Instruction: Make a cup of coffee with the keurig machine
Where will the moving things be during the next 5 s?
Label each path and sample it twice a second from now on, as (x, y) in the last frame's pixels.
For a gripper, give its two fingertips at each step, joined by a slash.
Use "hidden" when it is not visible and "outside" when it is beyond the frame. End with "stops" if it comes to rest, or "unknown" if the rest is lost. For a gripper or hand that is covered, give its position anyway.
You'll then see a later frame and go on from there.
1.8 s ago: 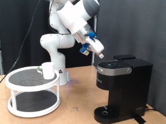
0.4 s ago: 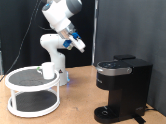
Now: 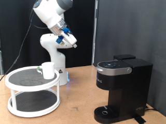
gripper: (75, 47)/(75, 47) (69, 47)/(69, 47) (57, 46)/(57, 46) (52, 47)/(52, 47) (40, 47)/(40, 47) (33, 46)/(33, 46) (34, 51)/(34, 51) (38, 56)/(38, 57) (41, 61)/(41, 64) (41, 64)/(41, 68) (39, 65)/(39, 69)

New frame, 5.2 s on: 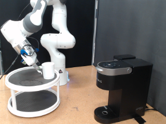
white mug: (48, 71) (48, 71) (48, 71) (48, 71) (48, 71) (48, 68) (48, 62) (50, 60) (55, 63) (62, 67) (69, 70)
gripper: (39, 65)/(38, 69) (39, 66)/(38, 69) (39, 68)/(38, 71) (40, 69)/(40, 72) (41, 70)/(41, 71) (41, 71)/(41, 71) (42, 63)/(42, 63) (42, 59)/(42, 59) (49, 64)/(49, 64) (55, 68)/(55, 68) (62, 71)/(62, 71)

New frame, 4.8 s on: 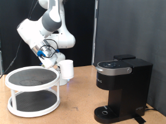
white mug: (66, 69) (73, 71) (76, 75) (82, 86) (86, 92) (90, 97) (96, 100) (100, 100) (101, 103) (102, 106) (102, 106)
gripper: (59, 70)/(59, 70) (65, 72)/(65, 72) (69, 75)/(69, 75) (74, 85)/(74, 85) (76, 93)/(76, 93) (82, 98)/(82, 98) (88, 99)/(88, 99) (93, 99)/(93, 99) (95, 100)/(95, 100) (94, 100)/(95, 101) (90, 98)/(91, 104)

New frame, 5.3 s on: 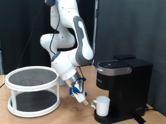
gripper: (86, 96)/(87, 102) (86, 94)/(86, 100) (85, 84)/(85, 89) (84, 77)/(85, 81) (88, 64)/(89, 68) (89, 51)/(90, 54) (90, 45)/(91, 47) (96, 42)/(99, 43) (99, 42)/(103, 44) (104, 41)/(111, 42) (110, 39)/(120, 40)

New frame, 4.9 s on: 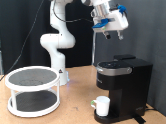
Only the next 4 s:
gripper: (110, 39)/(119, 39) (111, 41)/(121, 43) (109, 47)/(119, 50) (110, 54)/(113, 55) (110, 59)/(111, 59) (110, 63)/(110, 63) (109, 64)/(109, 64) (109, 64)/(109, 64) (108, 64)/(108, 64)

